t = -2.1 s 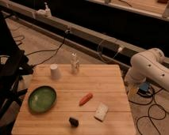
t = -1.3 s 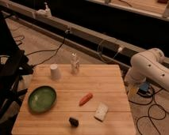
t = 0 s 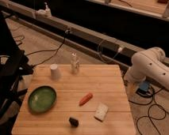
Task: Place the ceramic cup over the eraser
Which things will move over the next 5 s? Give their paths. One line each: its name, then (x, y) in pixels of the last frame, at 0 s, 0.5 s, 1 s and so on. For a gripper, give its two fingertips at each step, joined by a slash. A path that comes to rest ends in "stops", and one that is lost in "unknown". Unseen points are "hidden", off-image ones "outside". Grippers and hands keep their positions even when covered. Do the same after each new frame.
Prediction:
robot's right gripper: (129, 94)/(126, 79) (116, 81)/(112, 66) (93, 74)/(90, 60) (94, 75)/(91, 60) (81, 77)/(80, 64) (72, 73)/(71, 61) (70, 72)/(69, 60) (71, 75)/(70, 63) (65, 72)/(63, 61) (61, 69)/(59, 57) (58, 71)/(55, 61)

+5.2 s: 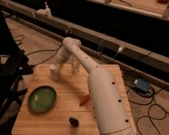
white ceramic cup: (55, 72) (55, 72) (56, 71) (57, 70) (57, 69) (57, 67) (61, 67) (66, 68) (72, 73) (75, 76) (75, 76)
robot's right gripper: (57, 73)/(55, 63) (57, 76)/(55, 66) (55, 75)/(53, 65) (55, 72)/(54, 69) (56, 66)/(56, 65) (55, 64)/(55, 63) (59, 65)/(59, 64) (64, 65)/(64, 64) (70, 70)/(70, 69) (73, 73)/(73, 72) (73, 73)/(73, 72)

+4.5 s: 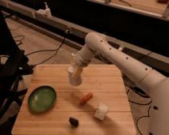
white ceramic cup: (75, 76) (75, 76) (74, 82) (74, 90) (74, 100) (73, 102) (73, 104) (74, 109) (75, 114) (75, 118) (75, 122)
robot's right gripper: (73, 73)/(73, 72) (73, 73)/(73, 72) (72, 79)/(72, 77) (72, 86)/(72, 85) (72, 96)/(72, 94) (72, 96)/(72, 94) (71, 98)/(71, 97) (71, 105)/(71, 103) (72, 113)/(71, 105) (76, 120)/(73, 98) (76, 122)/(73, 99)

